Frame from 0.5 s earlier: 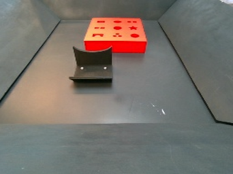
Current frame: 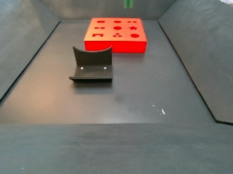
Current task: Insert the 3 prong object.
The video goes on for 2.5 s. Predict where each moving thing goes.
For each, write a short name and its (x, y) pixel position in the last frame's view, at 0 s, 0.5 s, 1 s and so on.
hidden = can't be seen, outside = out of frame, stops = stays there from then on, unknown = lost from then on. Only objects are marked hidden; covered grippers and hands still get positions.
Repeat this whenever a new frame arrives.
green three-prong peg: (129, 3) (121, 8) (118, 11) (116, 15) (117, 17) (119, 18)

